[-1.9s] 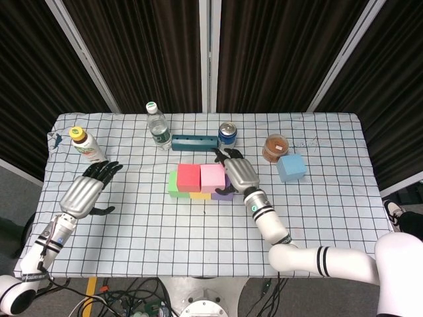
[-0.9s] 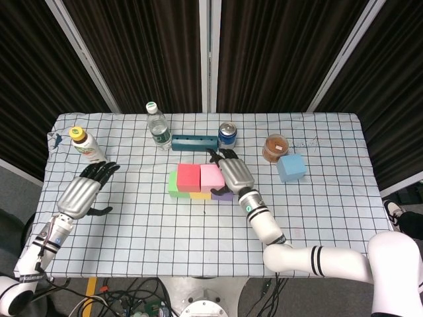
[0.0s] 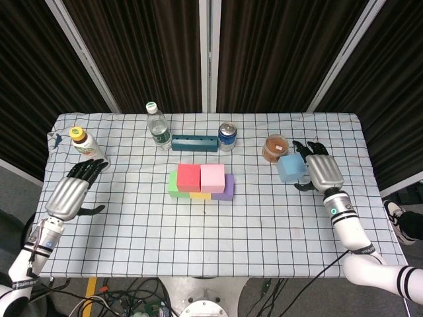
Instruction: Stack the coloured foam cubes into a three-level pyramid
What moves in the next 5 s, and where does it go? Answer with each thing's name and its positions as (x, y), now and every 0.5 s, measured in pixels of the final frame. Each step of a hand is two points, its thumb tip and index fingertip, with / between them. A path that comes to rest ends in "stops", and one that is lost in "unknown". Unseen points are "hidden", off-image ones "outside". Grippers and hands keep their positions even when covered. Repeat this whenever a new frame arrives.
light blue foam cube: (291, 168) (291, 168) (291, 168) (284, 175) (274, 185) (269, 190) stops
left robot hand: (104, 206)/(108, 162) (106, 206)/(108, 162) (103, 205)/(105, 162) (101, 205)/(102, 161) (99, 203)/(101, 160) (99, 197)/(102, 155) (138, 174)/(146, 132) (161, 178)/(172, 138) (169, 178)/(182, 141) (172, 179)/(186, 142) (175, 179)/(189, 142)
right robot hand: (294, 185)/(293, 142) (298, 183)/(297, 144) (292, 178)/(291, 140) (284, 184)/(283, 149) (275, 196)/(271, 159) (272, 206)/(265, 164) (252, 179)/(249, 133) (241, 178)/(236, 133) (236, 179)/(231, 135) (228, 180)/(224, 136) (224, 180)/(219, 137)

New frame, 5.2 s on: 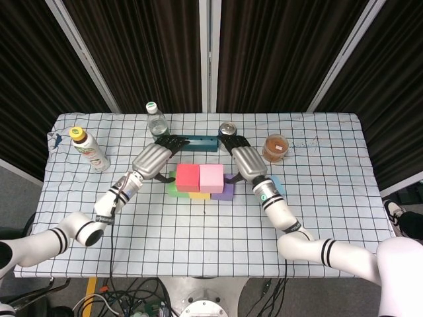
light blue foam cube: (269, 190) (269, 190) (269, 190) (269, 190) (269, 190) (269, 190) (269, 190) (269, 189) (265, 184) (243, 171) (210, 167)
left robot hand: (175, 179)/(190, 142) (175, 179)/(190, 142) (175, 179)/(191, 142) (173, 178)/(188, 140) (149, 178)/(157, 138) (110, 181)/(109, 138) (99, 188)/(94, 146) (96, 189)/(90, 146) (94, 190)/(88, 147) (93, 193)/(87, 149) (92, 194)/(87, 151)
right robot hand: (223, 180)/(217, 137) (223, 180)/(216, 137) (223, 180)/(216, 137) (227, 180)/(221, 137) (248, 188)/(240, 145) (277, 201)/(265, 160) (275, 202)/(258, 165) (273, 200)/(255, 168) (269, 194)/(254, 165) (247, 183)/(233, 149) (213, 178)/(197, 143)

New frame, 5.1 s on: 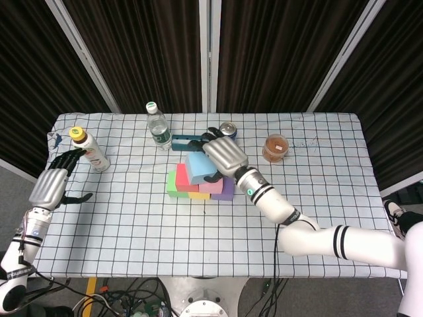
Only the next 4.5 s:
left robot hand: (92, 194)/(87, 151) (90, 193)/(83, 151) (89, 193)/(81, 151) (88, 193)/(80, 151) (90, 194)/(83, 151) (90, 195)/(83, 152) (90, 196)/(83, 153) (90, 196)/(83, 154) (89, 195)/(82, 153) (80, 194)/(71, 152)
right robot hand: (204, 178)/(188, 144) (202, 184)/(180, 143) (204, 183)/(179, 144) (206, 182)/(179, 144) (207, 182)/(186, 141) (205, 184)/(187, 142) (204, 183)/(186, 142) (205, 184)/(186, 143) (205, 185)/(185, 143) (225, 181)/(210, 135)

